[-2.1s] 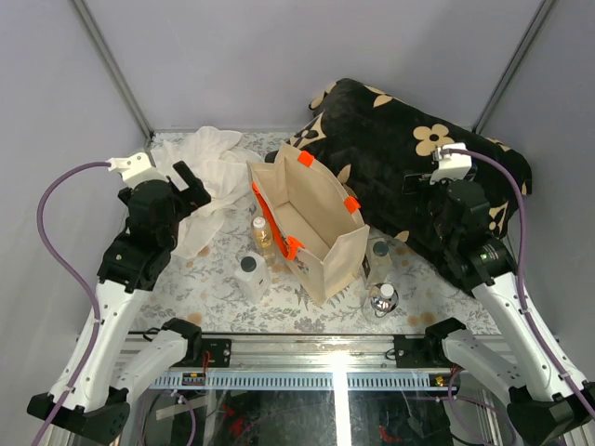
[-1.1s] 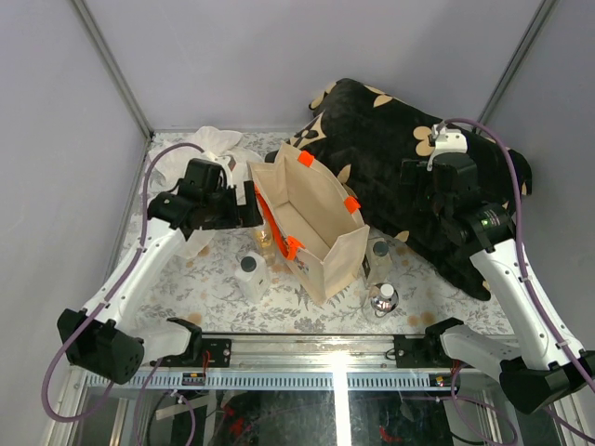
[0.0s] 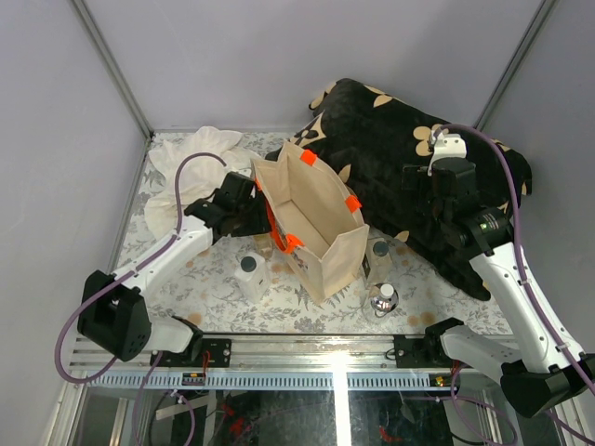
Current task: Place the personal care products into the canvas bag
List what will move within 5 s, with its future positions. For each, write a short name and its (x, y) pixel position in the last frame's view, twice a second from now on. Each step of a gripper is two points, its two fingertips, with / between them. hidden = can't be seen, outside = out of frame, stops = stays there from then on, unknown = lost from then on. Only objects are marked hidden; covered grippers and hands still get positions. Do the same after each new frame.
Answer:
amber bottle with white cap: (261, 239) (238, 238) (229, 238) (246, 168) (283, 172) (291, 202) (294, 214) stops
robot's left gripper: (254, 230)/(269, 228) (232, 243)/(248, 241) (220, 231)/(238, 229) (225, 149)/(245, 148) (268, 155)/(284, 156) (277, 192)/(292, 194) (284, 194)/(298, 196) (277, 168)/(306, 175) (259, 137)/(293, 146) (249, 148)/(284, 157) (247, 150)/(282, 158)
robot's right gripper: (407, 192)/(445, 190) (406, 193)/(445, 192) (405, 194)/(443, 193) (403, 197)/(440, 195) (401, 199)/(439, 196) (399, 206)/(436, 203) (387, 225)/(421, 221) (378, 240)/(411, 236) (361, 256)/(393, 249) (370, 261)/(403, 255) (375, 264)/(392, 261)

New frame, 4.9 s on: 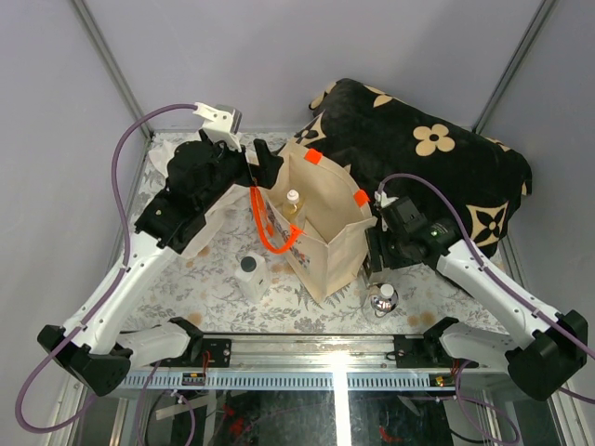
clear square bottle with black label: (376, 264) (384, 258) (386, 231) (369, 177) (340, 165) (333, 204) (319, 215) (314, 219) (315, 227) stops
robot's left gripper: (247, 149)/(282, 157) (247, 152)/(282, 160) (247, 152)/(282, 160) (246, 162)/(281, 170) (248, 164)/(283, 172) (250, 165)/(284, 173) (249, 165)/(283, 173) (248, 164)/(282, 172) (230, 203)/(265, 208) (242, 258)/(274, 262) (245, 277)/(266, 279)
robot's right gripper: (372, 266)/(395, 261) (378, 264)/(395, 261) (391, 236)/(410, 233) (370, 163)/(391, 156) (345, 161)/(362, 149) (330, 205)/(345, 195) (315, 209)/(329, 200) (309, 216)/(323, 206) (306, 192)/(334, 173) (318, 182)/(349, 162) (335, 176)/(369, 158)

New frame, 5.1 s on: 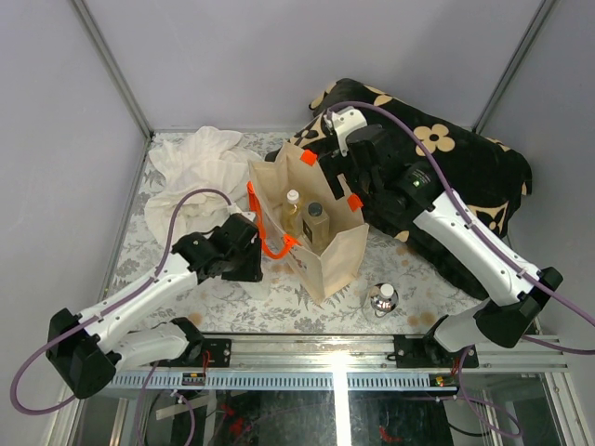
clear square bottle with black label: (315, 226) (315, 226) (315, 226) (316, 226) (315, 226) (315, 226) (315, 226) (316, 226) (321, 220) (331, 214) (333, 213)
white bottle with dark cap: (253, 275) (242, 246) (237, 206) (288, 186) (293, 174) (298, 185) (285, 203) (288, 221) (297, 229) (302, 231) (304, 231)
robot's left gripper: (248, 278)/(261, 279) (231, 252)/(247, 252) (222, 211)/(238, 213) (273, 187)/(288, 192) (275, 166)/(291, 172) (289, 187)/(303, 192) (266, 203)/(281, 208) (274, 224)/(289, 227) (286, 226)/(300, 229) (290, 216)/(308, 220) (283, 215)/(313, 222)
robot's right gripper: (336, 178)/(370, 159) (339, 183)/(373, 165) (340, 187)/(373, 169) (347, 187)/(382, 170) (352, 191)/(387, 174) (353, 192)/(388, 175) (356, 194)/(392, 177) (359, 195)/(394, 179) (365, 196)/(401, 181) (373, 223)/(410, 213) (377, 253)/(414, 244)

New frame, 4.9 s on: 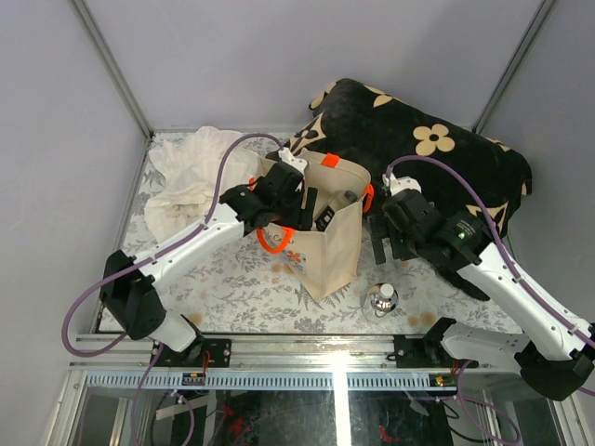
shiny silver bottle with white cap: (383, 298) (383, 298) (383, 298) (383, 298) (397, 275) (399, 195) (349, 182) (342, 218) (345, 234) (334, 239) (324, 242)
robot's left gripper: (285, 217)/(310, 223) (265, 172)/(302, 177) (259, 170)/(296, 175) (259, 170)/(297, 175) (260, 170)/(298, 176) (260, 174)/(297, 180) (254, 185)/(290, 190) (254, 188)/(290, 193) (260, 189)/(296, 194) stops
robot's right gripper: (379, 251)/(415, 242) (374, 287)/(407, 279) (368, 301)/(400, 294) (368, 303)/(395, 297) (380, 276)/(411, 271) (384, 179)/(419, 169) (321, 173)/(348, 156) (329, 221)/(354, 207) (334, 247)/(358, 234) (318, 248)/(342, 236) (315, 255)/(342, 238)

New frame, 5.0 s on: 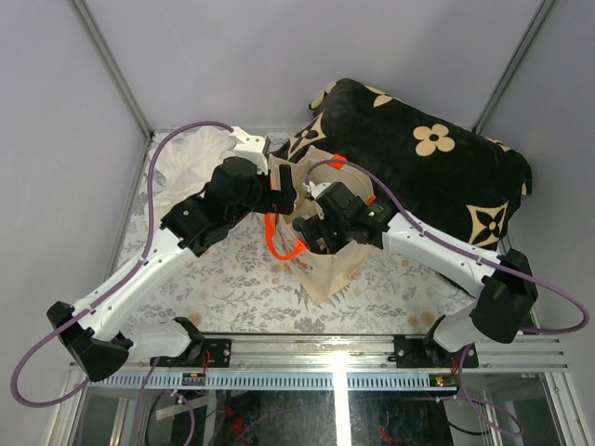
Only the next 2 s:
robot's left gripper: (259, 187)/(295, 192) (235, 165)/(274, 167) (207, 182)/(244, 175) (211, 195)/(246, 187) (212, 191)/(245, 179)
robot's right gripper: (314, 256)/(341, 240) (322, 197)/(356, 180) (366, 186)/(401, 178) (360, 199)/(392, 193) (360, 198)/(393, 192)

